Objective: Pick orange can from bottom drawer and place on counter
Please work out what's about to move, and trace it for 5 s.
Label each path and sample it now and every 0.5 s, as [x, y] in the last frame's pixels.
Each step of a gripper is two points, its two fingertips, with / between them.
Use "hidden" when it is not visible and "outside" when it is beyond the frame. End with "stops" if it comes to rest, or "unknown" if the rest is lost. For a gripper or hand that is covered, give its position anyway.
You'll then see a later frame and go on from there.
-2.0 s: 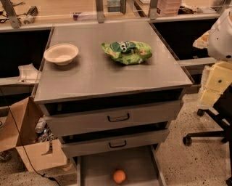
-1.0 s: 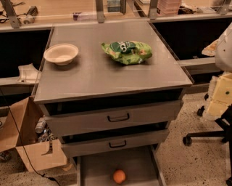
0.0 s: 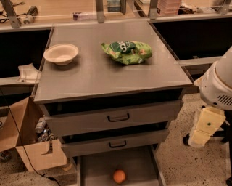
robot gripper: [195, 145]/[195, 83] [191, 154]/[195, 93] [187, 161]/[195, 103] [182, 166]/[192, 110] [176, 170]/[187, 117] [170, 174]/[182, 124] [160, 179]/[172, 136] [158, 181]/[171, 138] [154, 181]/[168, 140] [149, 180]/[163, 143] [145, 181]/[160, 146]

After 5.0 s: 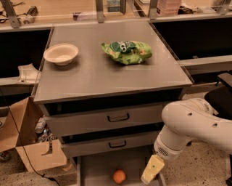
robot gripper: [145, 181]/[160, 146] [140, 178]/[159, 149] [139, 179]/[159, 151] [136, 178]/[156, 154] [132, 178]/[152, 156] [130, 177]/[151, 156] [126, 173]/[149, 155] [126, 173]/[148, 157] [124, 175]/[146, 160] [123, 174]/[145, 161] [121, 174]/[143, 162]

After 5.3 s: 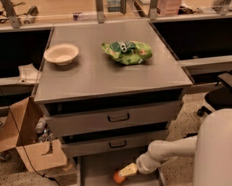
robot gripper: [120, 174]/[142, 163] [117, 174]/[139, 165] [114, 175]/[136, 167] [111, 176]/[134, 170] [108, 179]/[132, 174] [106, 179]/[131, 177] [105, 179]/[131, 178] [102, 178]/[128, 178] [102, 177]/[128, 178] [104, 176]/[130, 177] [105, 175]/[131, 177]

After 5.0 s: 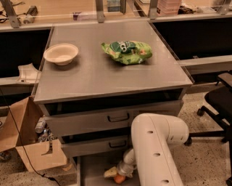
orange fruit: [119, 176] [118, 177] [117, 177] [117, 177] [117, 177] [122, 178] [127, 178] [133, 176] [137, 174] [139, 175] [142, 171]
robot gripper: [105, 175]/[131, 177] [109, 176]/[124, 178] [111, 177]/[122, 178] [110, 177]/[122, 178] [111, 177]/[123, 178] [115, 177]/[127, 179] [120, 177]/[132, 178] [126, 175]/[137, 177] [129, 173]/[140, 175] [131, 174]/[142, 175] [134, 169]/[145, 171]

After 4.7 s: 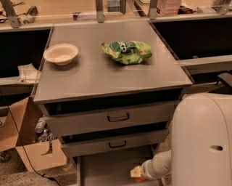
orange fruit: [140, 175] [145, 168] [149, 163] [153, 160] [159, 157] [163, 155] [167, 151] [175, 147] [175, 146] [174, 144] [174, 137]
robot gripper: [132, 174]/[143, 175] [137, 166]/[148, 168] [140, 161]/[151, 163] [145, 159]/[155, 160] [150, 156]/[160, 157] [154, 154]/[164, 154] [158, 150]/[168, 150] [165, 145]/[174, 146] [166, 144]/[175, 145] [164, 142]/[173, 142] [164, 137]/[173, 135]

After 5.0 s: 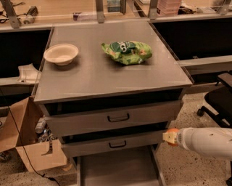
orange fruit: [174, 137] [174, 130] [176, 128] [177, 119] [181, 112] [186, 106] [187, 94] [188, 82] [188, 71] [188, 72] [183, 71]
robot gripper: [164, 137]/[173, 135] [164, 130]/[173, 127] [165, 128]/[174, 125] [166, 120]/[175, 116] [169, 114]/[179, 109] [174, 109]/[183, 103] [174, 97]/[184, 90] [175, 86]/[185, 79] [176, 75]/[186, 68] [176, 76]/[185, 69] [172, 74]/[181, 68]

